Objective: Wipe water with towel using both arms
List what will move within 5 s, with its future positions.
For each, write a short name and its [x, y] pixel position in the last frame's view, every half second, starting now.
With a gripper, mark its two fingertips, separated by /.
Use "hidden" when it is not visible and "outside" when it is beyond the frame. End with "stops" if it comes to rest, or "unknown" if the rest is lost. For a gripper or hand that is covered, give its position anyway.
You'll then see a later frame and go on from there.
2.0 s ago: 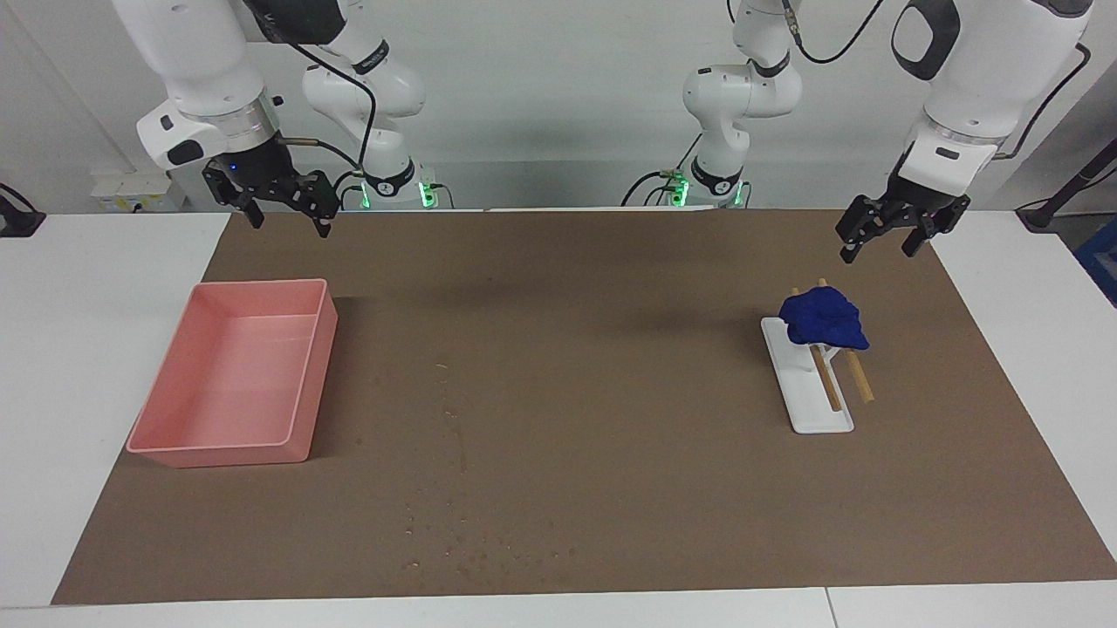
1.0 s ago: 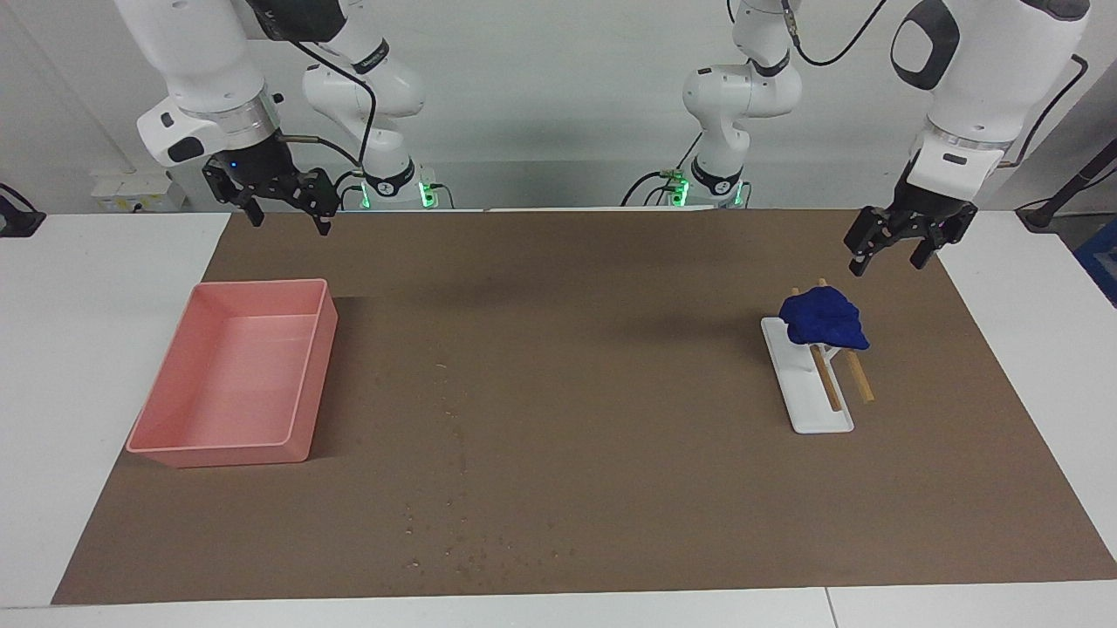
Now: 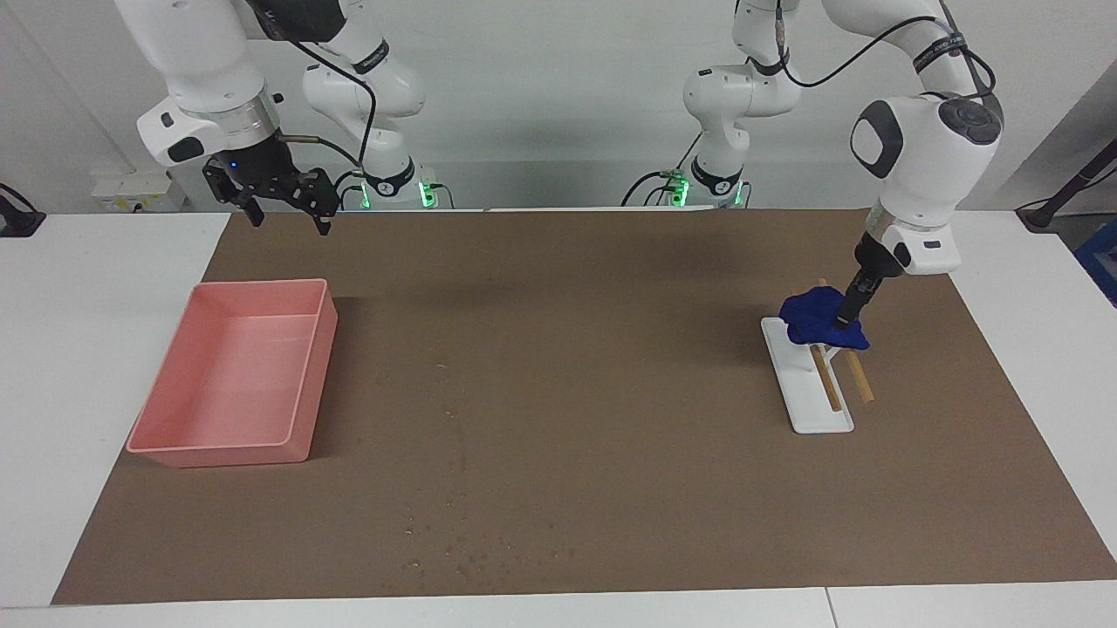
blue towel: [824, 318] [822, 318] [819, 312] [782, 289] [652, 275] [523, 246] [481, 231] [473, 229] [472, 231] [471, 231] [450, 299]
robot's left gripper: [842, 326]/[860, 294] [831, 333]/[842, 301] [834, 320]/[837, 312] [810, 288]/[810, 283] [656, 272]/[655, 266] [529, 238]/[526, 234] [487, 214]/[485, 210] [480, 209]/[478, 205] [482, 205]/[480, 201] [530, 229]/[513, 206] [647, 251]/[621, 218]
robot's right gripper: [261, 222]/[324, 230] [261, 222]/[324, 230] [262, 222]/[324, 230] [266, 222]/[328, 230] [341, 215]/[386, 232] [439, 194]/[463, 225] [459, 204]/[472, 237] [463, 209]/[475, 241] [471, 225]/[475, 235] [473, 228]/[475, 235] [440, 270]/[442, 277]

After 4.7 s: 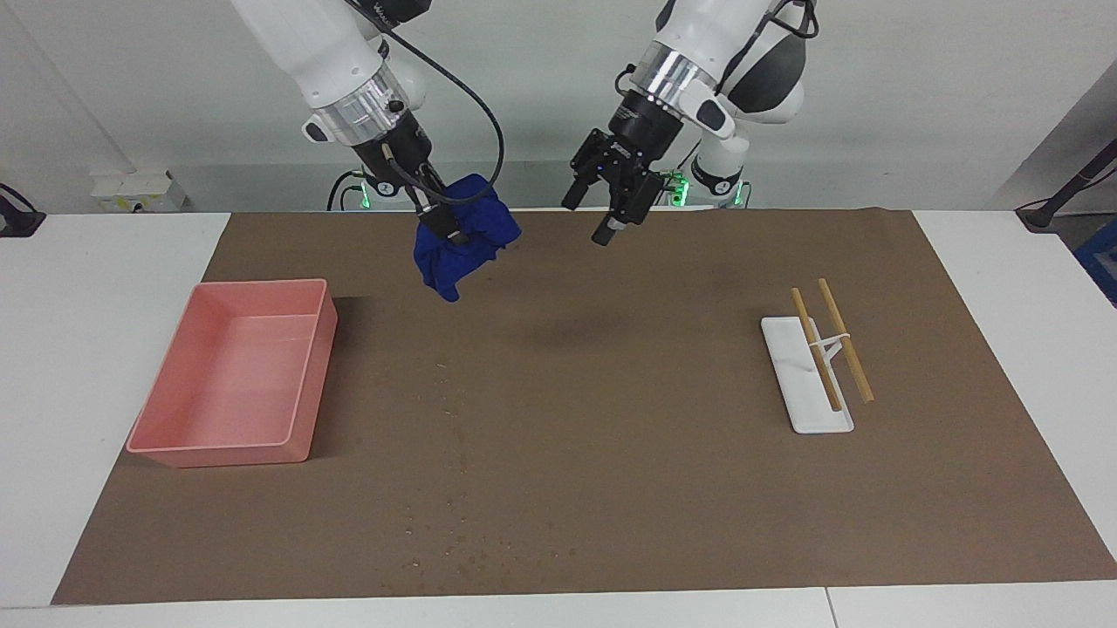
blue towel: [464, 237] [438, 353] [424, 474] [430, 541] [438, 539] [436, 501] [430, 420] [414, 358] [391, 309] [300, 301] [237, 338]
robot's left gripper: [598, 243]/[568, 211] [683, 262]/[662, 228] [778, 262]/[777, 229] [829, 248]/[858, 224] [835, 242]/[877, 219] [838, 259]/[893, 249] [829, 279]/[887, 277] [817, 262]/[875, 262] [826, 260]/[885, 261] [826, 262]/[885, 263] [814, 262]/[874, 265]
robot's right gripper: [462, 237]/[464, 244] [426, 332]/[428, 339] [418, 489]/[422, 495] [433, 544]/[439, 549] [451, 528]/[455, 533] [448, 494]/[452, 499] [444, 411]/[444, 412] [432, 344]/[432, 344] [396, 310]/[397, 311] [303, 299]/[303, 299] [243, 345]/[243, 345]

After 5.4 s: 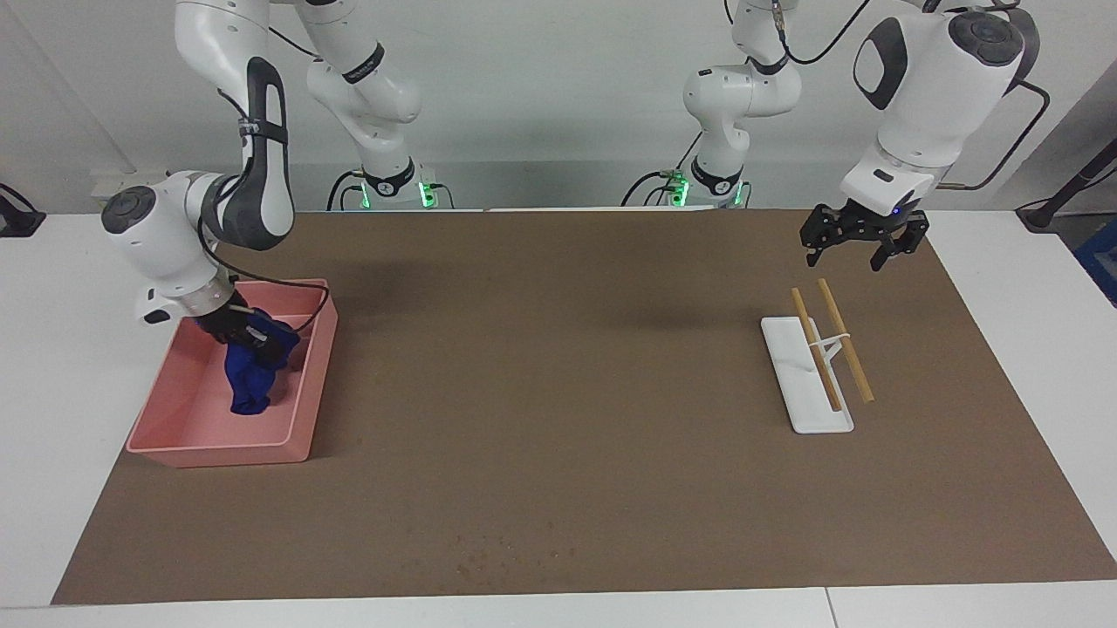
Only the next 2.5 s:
robot's right gripper: [261, 359]/[263, 360] [219, 350]/[256, 355] [222, 291]/[280, 292] [272, 233]/[333, 241] [253, 242]/[316, 251] [259, 240]/[321, 248]

